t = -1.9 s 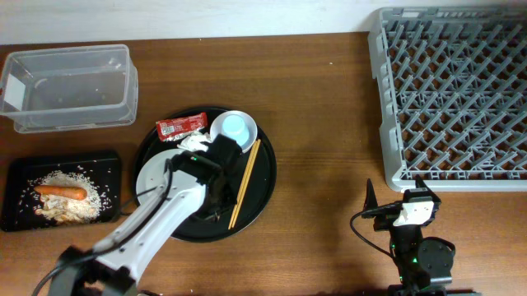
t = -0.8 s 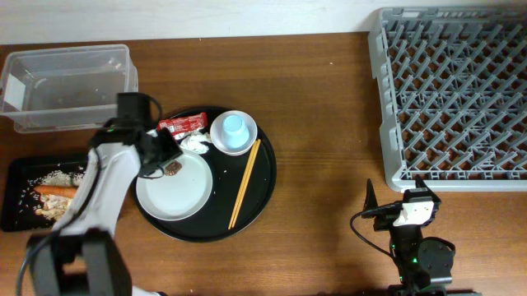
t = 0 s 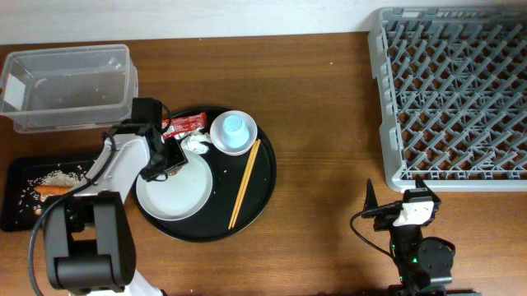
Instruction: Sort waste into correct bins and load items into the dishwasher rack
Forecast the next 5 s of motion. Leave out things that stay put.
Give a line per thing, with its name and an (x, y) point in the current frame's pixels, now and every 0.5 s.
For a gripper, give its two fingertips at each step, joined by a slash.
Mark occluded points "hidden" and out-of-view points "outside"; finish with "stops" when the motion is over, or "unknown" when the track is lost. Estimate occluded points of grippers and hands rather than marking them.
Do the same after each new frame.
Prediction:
brown food scrap: (173, 169) hidden hidden hidden hidden hidden (86, 170) hidden hidden hidden hidden
robot's left gripper: (161, 172)/(181, 162) (169, 175)/(188, 168) (169, 171)/(184, 165) (168, 167)/(180, 161) (85, 160)/(95, 150) (66, 186)/(84, 163) (81, 163)/(95, 140) (175, 128)/(197, 114) (168, 130)/(198, 119) (171, 130)/(201, 129) (183, 140)/(206, 141)

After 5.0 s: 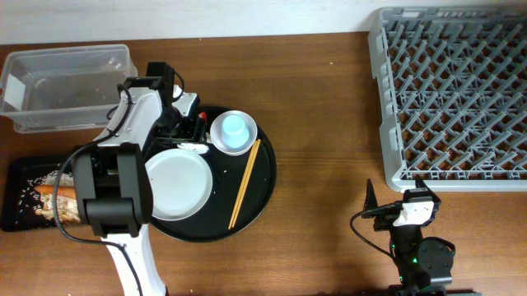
crumpled white napkin: (195, 143) (194, 142) (184, 84) (132, 96) hidden hidden (111, 101) stops
red snack wrapper: (182, 127) (182, 127) (182, 127) (182, 127) (182, 127) (182, 127) (185, 128) (193, 132) stops
robot's left gripper: (183, 140)/(206, 141) (193, 137)/(193, 137) (177, 78)/(177, 78) (71, 78)/(99, 61) (109, 101)/(140, 80) (155, 116)/(187, 109) (165, 129)/(190, 126) (173, 134)/(195, 132) (182, 135)/(182, 135) (180, 133)/(205, 131) (182, 142)/(203, 124)

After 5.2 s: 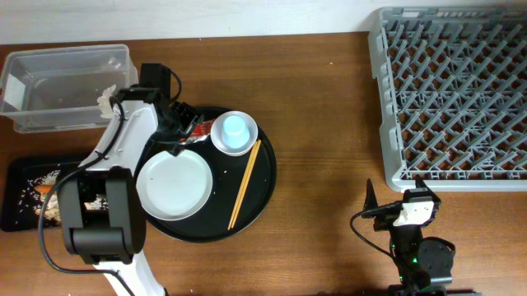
red snack wrapper: (192, 132) (192, 132) (192, 132) (192, 132) (194, 132) (195, 129) (186, 118) (134, 95) (84, 86) (88, 88) (100, 89)
robot's left gripper: (186, 147)/(201, 124) (194, 145)/(203, 115) (195, 143)/(200, 113) (194, 140)/(199, 117) (197, 135)/(199, 127) (204, 132)/(204, 132) (192, 112)/(192, 112) (132, 94)/(132, 94) (58, 96)/(58, 96) (51, 87)/(64, 59) (57, 53)/(76, 23)

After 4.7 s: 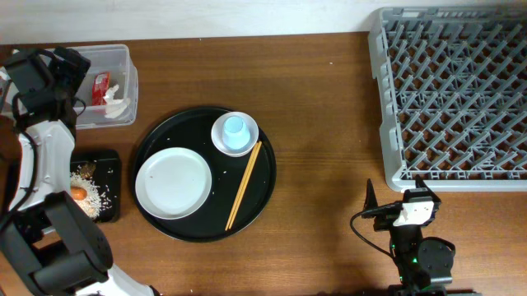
robot's left gripper: (55, 85)/(73, 51) (99, 54)/(113, 33) (157, 106)/(177, 92) (123, 141)/(155, 118) (57, 196)/(78, 150) (46, 215)/(56, 165) stops
robot's right gripper: (370, 181)/(414, 177) (370, 181)/(414, 177) (370, 181)/(414, 177) (370, 181)/(414, 177) (370, 181)/(414, 177) (370, 181)/(414, 177) (331, 210)/(354, 185) (360, 197)/(381, 165) (273, 137)/(301, 113) (214, 139)/(243, 115) (217, 136)/(247, 117)

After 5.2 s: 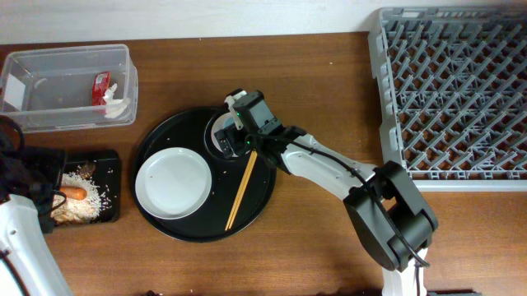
light blue cup: (236, 132) (236, 132) (231, 128) (236, 133) (236, 132) (237, 130) (313, 97) (487, 107) (479, 133) stops
robot's right gripper: (218, 138)/(249, 120) (219, 139)/(245, 125) (223, 137)/(242, 128) (214, 124)/(244, 110) (215, 138)/(244, 124) (219, 134)/(238, 124) (314, 67)/(338, 66) (516, 87)/outside (496, 100)/outside (386, 56)/(427, 54) (210, 155)/(237, 134)

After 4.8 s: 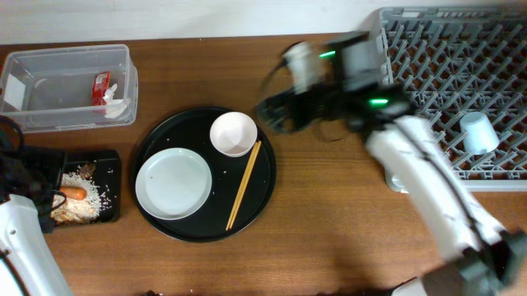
small pale pink bowl: (233, 134) (233, 134) (233, 134) (235, 134) (242, 135) hidden (478, 31) (476, 60) (501, 71) (506, 76) (503, 112)
robot's right gripper: (256, 112)/(286, 94) (200, 175)/(224, 152) (215, 158)/(232, 143) (220, 158)/(231, 148) (225, 149)/(225, 149) (312, 59)/(312, 59) (479, 31)/(479, 31) (476, 48)/(476, 48) (510, 63)/(510, 63) outside outside

